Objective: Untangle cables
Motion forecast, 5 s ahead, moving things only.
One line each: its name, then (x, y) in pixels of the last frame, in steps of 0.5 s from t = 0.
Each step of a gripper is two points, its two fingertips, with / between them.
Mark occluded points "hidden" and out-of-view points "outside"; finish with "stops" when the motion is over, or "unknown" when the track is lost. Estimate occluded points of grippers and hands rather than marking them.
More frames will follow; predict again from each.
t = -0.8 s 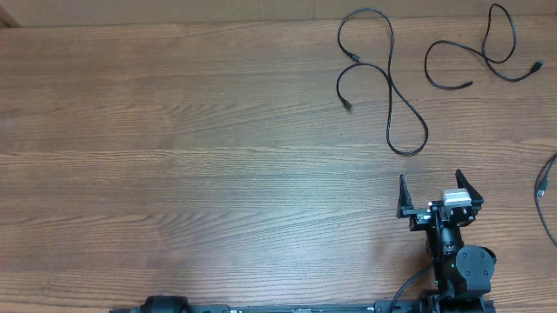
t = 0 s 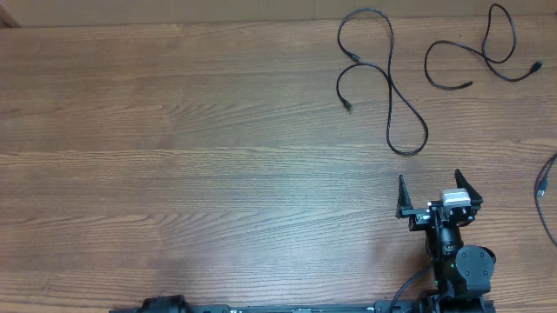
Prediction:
robot's left gripper: outside outside (54, 264)/(123, 247) (110, 192)/(163, 182) (127, 184)/(175, 175) (136, 190)/(181, 181) (138, 187)/(185, 183) stops

